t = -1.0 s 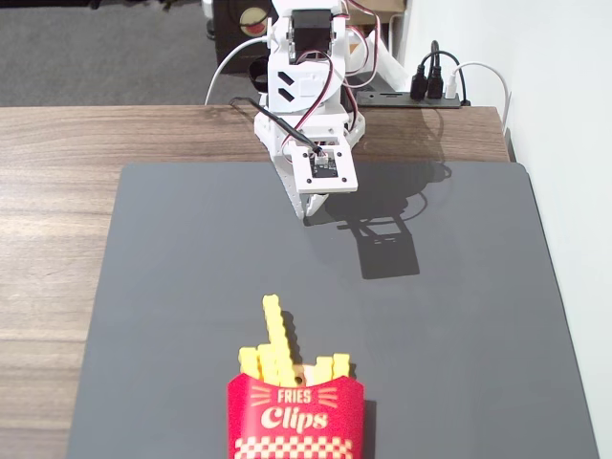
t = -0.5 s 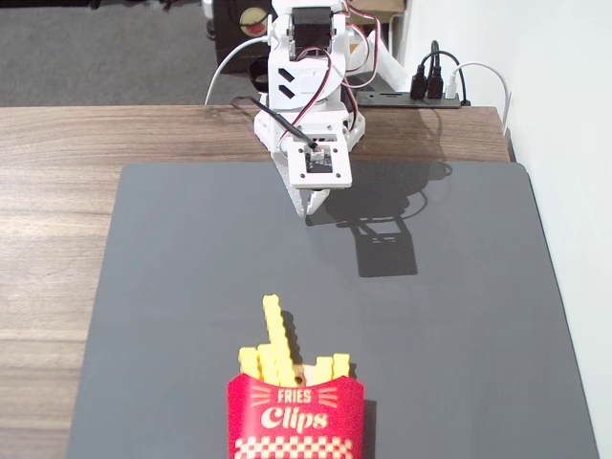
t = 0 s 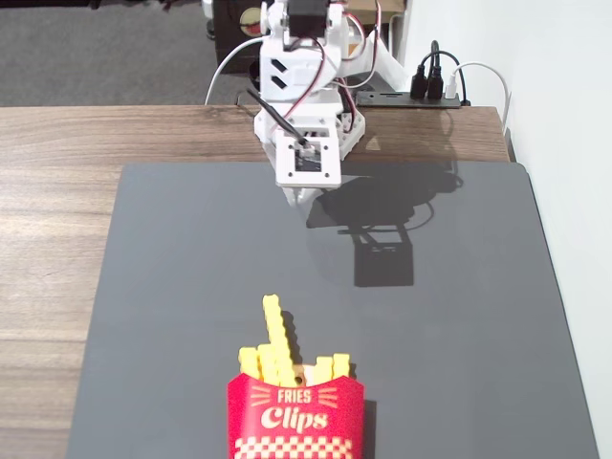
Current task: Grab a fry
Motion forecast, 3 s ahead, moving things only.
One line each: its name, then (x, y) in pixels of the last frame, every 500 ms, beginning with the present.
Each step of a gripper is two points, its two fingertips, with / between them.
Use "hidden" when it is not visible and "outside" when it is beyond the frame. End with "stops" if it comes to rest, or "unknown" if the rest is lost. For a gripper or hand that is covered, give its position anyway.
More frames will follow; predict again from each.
yellow crinkle fry: (281, 349) (281, 349) (281, 349) (281, 349) (281, 348) (283, 335) (289, 278)
gripper: (296, 205)/(296, 205) (254, 201)/(254, 201) (226, 247)/(246, 248) (249, 307)/(285, 307) (264, 332)/(277, 332) (271, 317)/(279, 317) (280, 248)/(288, 249)

